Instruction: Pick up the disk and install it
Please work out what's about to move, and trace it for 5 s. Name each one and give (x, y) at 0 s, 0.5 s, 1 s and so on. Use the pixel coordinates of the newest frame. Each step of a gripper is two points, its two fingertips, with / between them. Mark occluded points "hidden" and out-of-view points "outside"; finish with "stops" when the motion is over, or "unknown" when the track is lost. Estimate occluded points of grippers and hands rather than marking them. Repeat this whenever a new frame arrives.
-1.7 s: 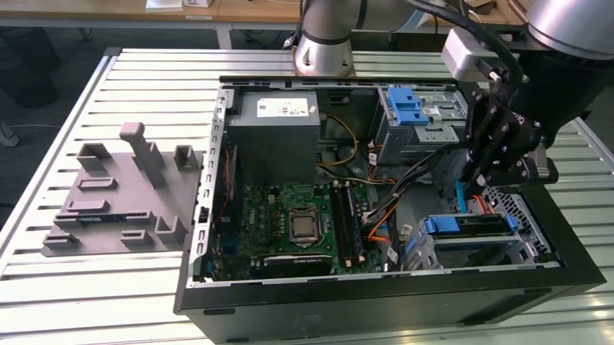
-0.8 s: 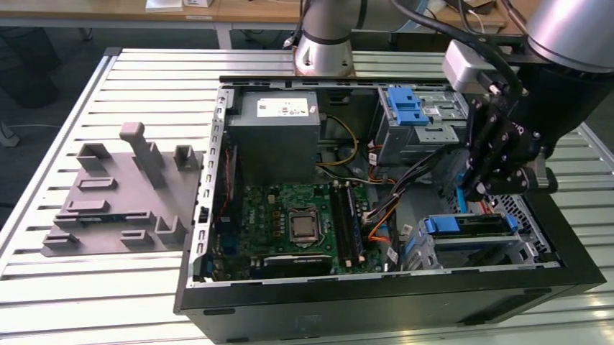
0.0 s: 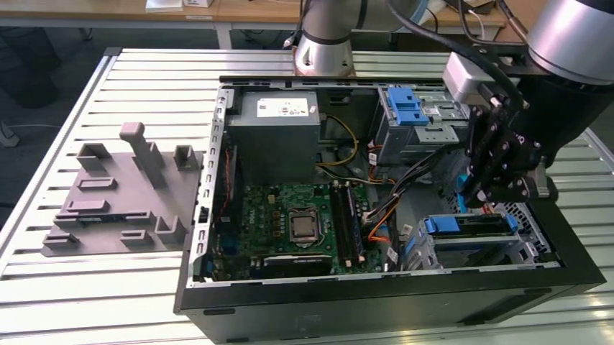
black robot gripper: (465, 200)/(469, 207) (465, 202)/(469, 208) (465, 202)/(469, 209) (466, 202)/(469, 209) (467, 203)/(471, 210) (467, 205)/(471, 212) (467, 209)/(471, 216) (467, 212)/(471, 219) stops

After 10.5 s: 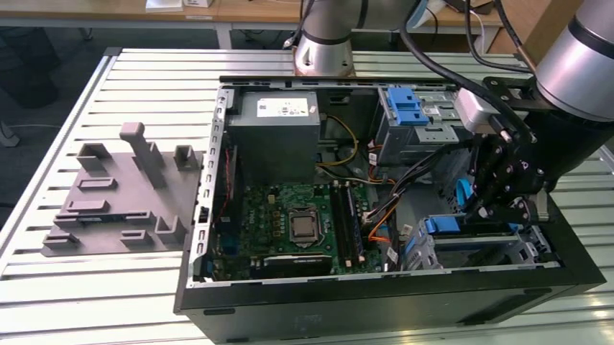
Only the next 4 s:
black robot gripper: (464, 218)/(468, 225) (465, 217)/(469, 224) (467, 216)/(470, 223) (468, 215)/(471, 222) (469, 214)/(473, 221) (470, 212)/(474, 219) (471, 209)/(475, 216) (472, 207)/(476, 213) (473, 204)/(477, 211)

